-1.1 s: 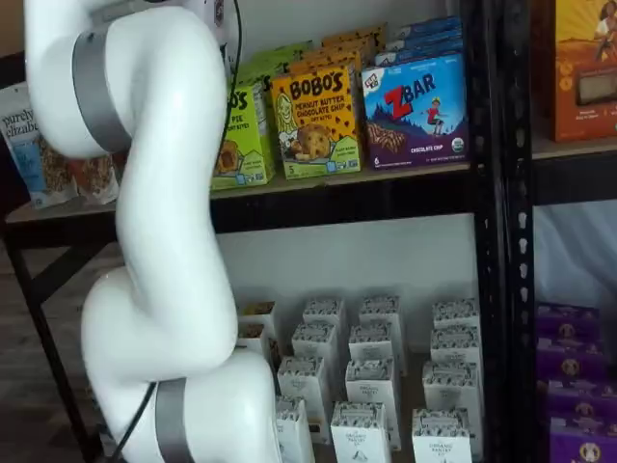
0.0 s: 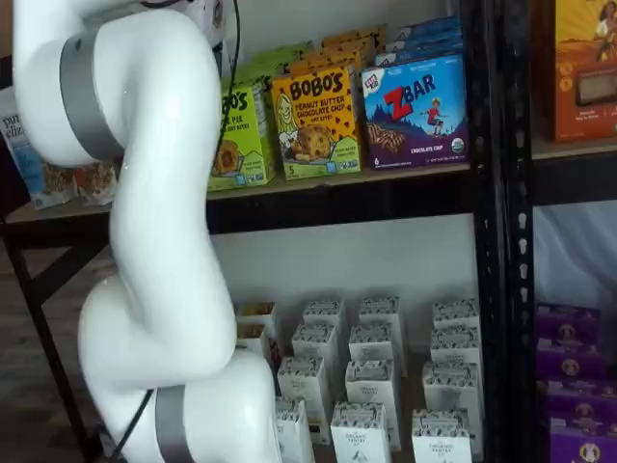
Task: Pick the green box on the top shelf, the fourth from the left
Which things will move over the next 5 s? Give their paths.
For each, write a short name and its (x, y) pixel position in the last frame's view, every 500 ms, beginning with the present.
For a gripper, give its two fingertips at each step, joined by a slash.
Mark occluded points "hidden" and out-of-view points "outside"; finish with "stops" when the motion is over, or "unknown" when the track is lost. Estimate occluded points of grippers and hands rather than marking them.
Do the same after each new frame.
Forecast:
white gripper with black fingers: (206, 98)/(214, 94) (212, 98)/(219, 94) (218, 97)/(225, 94) (224, 100)/(230, 96) (229, 104)/(235, 100) (231, 109)/(237, 105) (231, 113)/(237, 109) stops

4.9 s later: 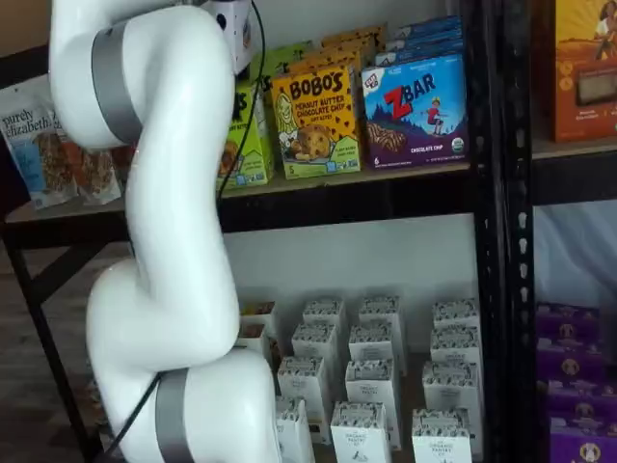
green Bobo's apple pie box: (234, 136) (234, 134) (234, 131) (230, 128) (224, 124) (223, 120) (224, 123) (226, 130) (228, 137) (232, 146) (235, 154)
white gripper with black fingers: (232, 114)/(236, 111) (231, 112)/(235, 109) (229, 110)/(234, 107) (225, 106)/(231, 103) (219, 100)/(225, 97) (218, 97)/(224, 93) (220, 100)/(226, 96) (223, 107)/(228, 103) (225, 114)/(230, 109) (231, 122)/(235, 117) (237, 131)/(241, 125)

